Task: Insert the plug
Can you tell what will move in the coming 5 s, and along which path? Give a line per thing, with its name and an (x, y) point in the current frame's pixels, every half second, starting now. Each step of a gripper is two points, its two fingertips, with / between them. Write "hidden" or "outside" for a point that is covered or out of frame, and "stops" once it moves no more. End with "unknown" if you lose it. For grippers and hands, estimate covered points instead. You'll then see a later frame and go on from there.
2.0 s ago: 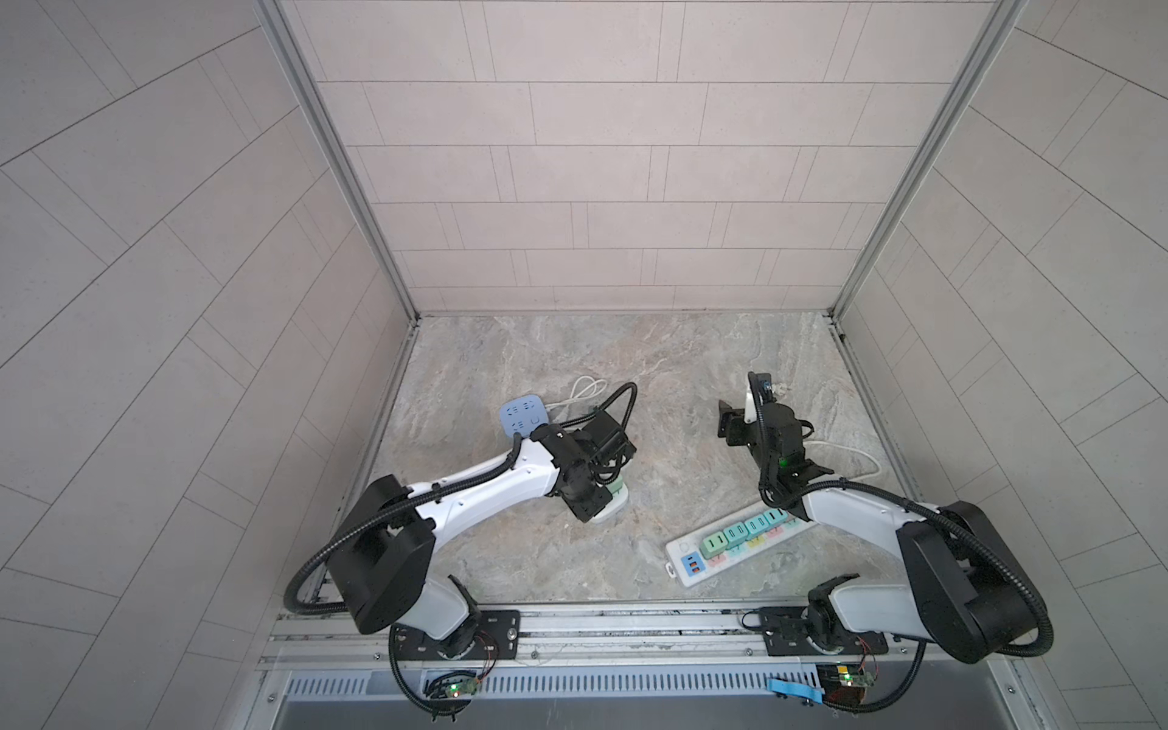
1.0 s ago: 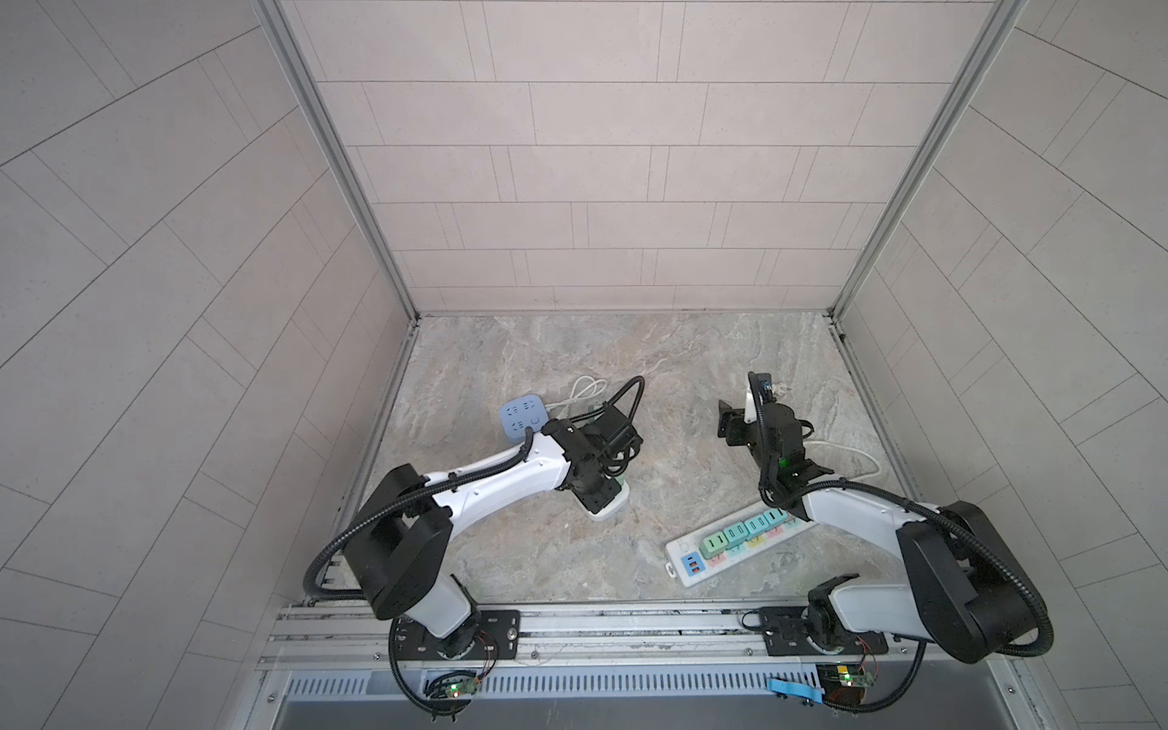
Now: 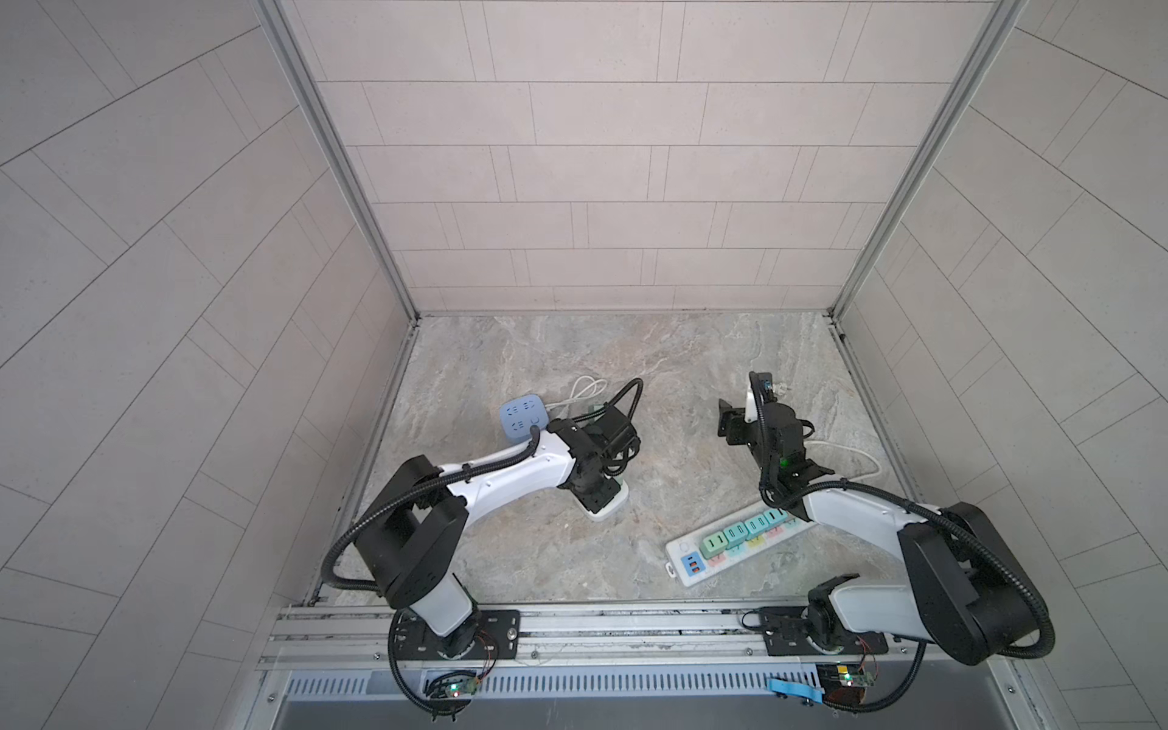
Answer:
left gripper: (591, 506)/(611, 487) (594, 501)/(615, 481) (574, 460)/(596, 447) (529, 417)/(553, 419) (511, 439)/(539, 440) (502, 448)/(532, 450) (499, 450)/(531, 452) (496, 453)/(529, 454) (493, 453)/(527, 454) (493, 436)/(526, 438) (511, 389)/(537, 389)
right gripper: (721, 401)/(754, 398) (721, 401)/(754, 398) (716, 396)/(749, 393) (681, 392)/(711, 387) (613, 401)/(637, 392) (593, 409)/(614, 397) (604, 414)/(625, 402) (615, 420)/(635, 407) (584, 403)/(606, 392) stops

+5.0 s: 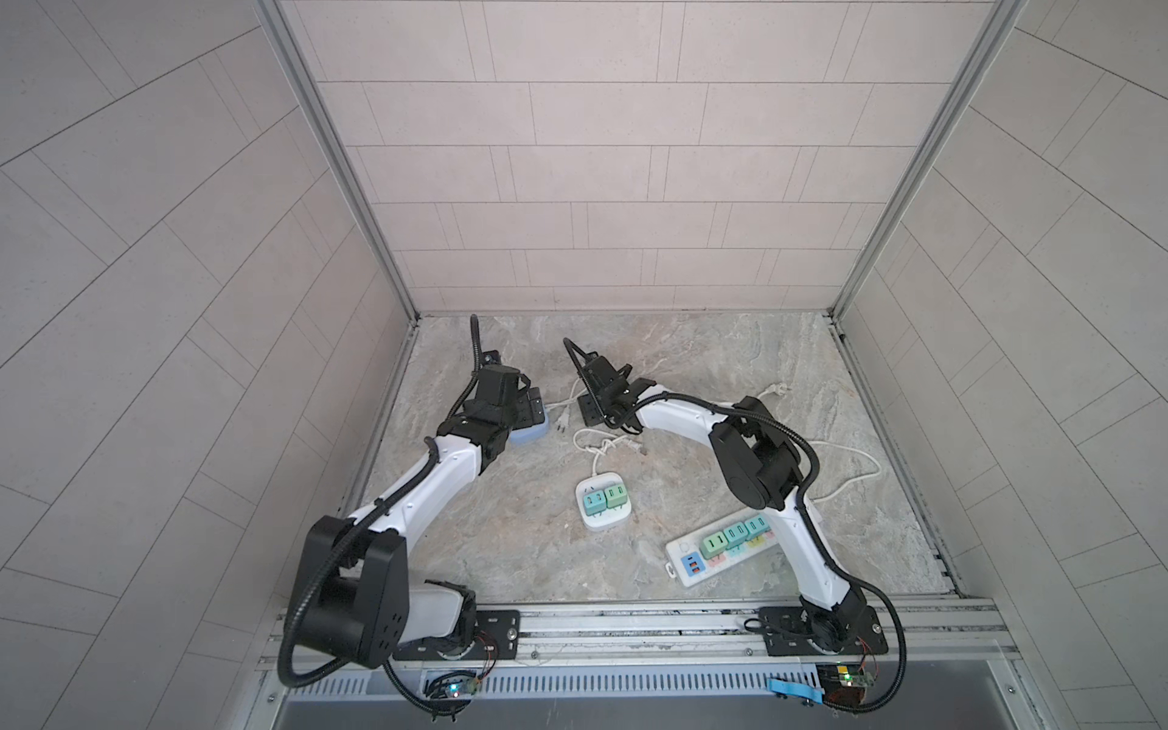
green plug adapter: hidden hidden hidden hidden (607, 419) (594, 433) (602, 445) (604, 453) (597, 462) stops
blue square power socket: (526, 422) (526, 422) (531, 425) (543, 434) (553, 442) stops
left gripper: (511, 389)/(537, 389) (525, 371)/(549, 371) (532, 374)/(554, 376) (544, 394)/(563, 399) (551, 406)/(568, 411) (533, 396)/(555, 400) (557, 449)/(584, 451) (573, 443)/(591, 460) (586, 447)/(599, 467) stops
right gripper: (582, 411)/(604, 400) (584, 411)/(605, 400) (589, 413)/(608, 403) (595, 418)/(614, 407) (597, 425)/(616, 412) (583, 441)/(603, 426) (593, 454)/(611, 436) (595, 464)/(611, 442) (591, 473)/(602, 445) (591, 476)/(600, 447) (588, 482)/(597, 442)

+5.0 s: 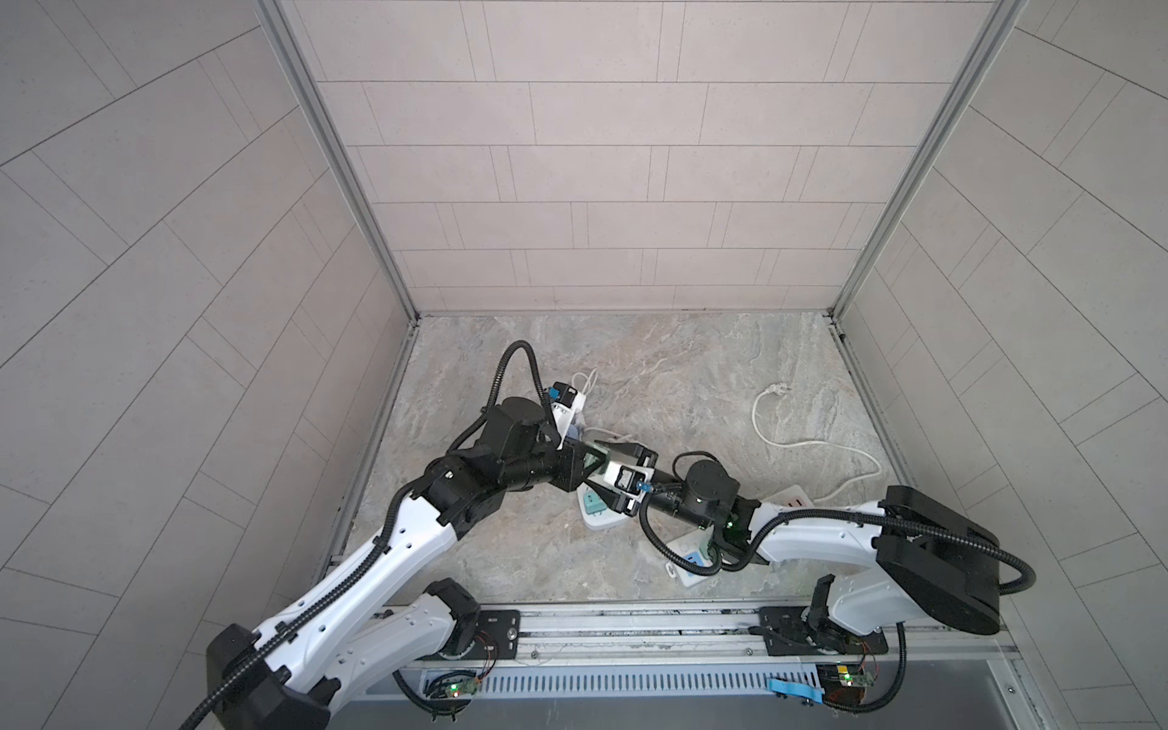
green plug adapter: (591, 460) hidden hidden hidden hidden hidden hidden hidden (557, 438) stops
left gripper: (589, 449)/(597, 469) (577, 405)/(588, 420) (553, 433)/(549, 451) stops
right gripper: (588, 482)/(597, 442) (652, 436)/(683, 401) (717, 416)/(757, 400) (722, 412)/(760, 404) stops

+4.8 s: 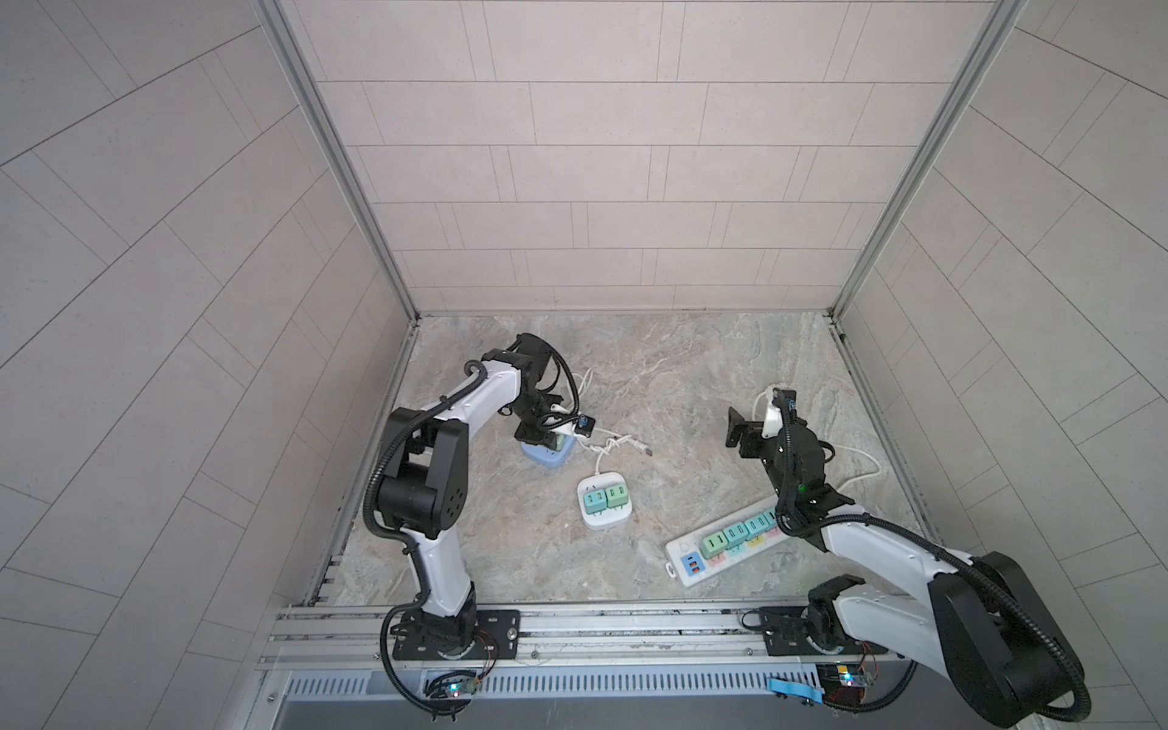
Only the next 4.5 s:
left gripper: (555, 433)/(548, 449) (555, 433)/(548, 449) (556, 434)/(549, 451) (551, 419)/(550, 434) (537, 379)/(550, 388) (524, 339)/(551, 341) (492, 391)/(520, 390) (468, 419)/(498, 416) (465, 422)/(498, 417) (477, 412)/(510, 411)
right gripper: (730, 407)/(765, 403) (730, 407)/(765, 403) (731, 406)/(766, 403) (733, 403)/(768, 402) (735, 398)/(771, 399) (737, 392)/(774, 396) (755, 400)/(791, 402) (764, 420)/(799, 419) (754, 418)/(787, 416) (752, 412)/(785, 411)

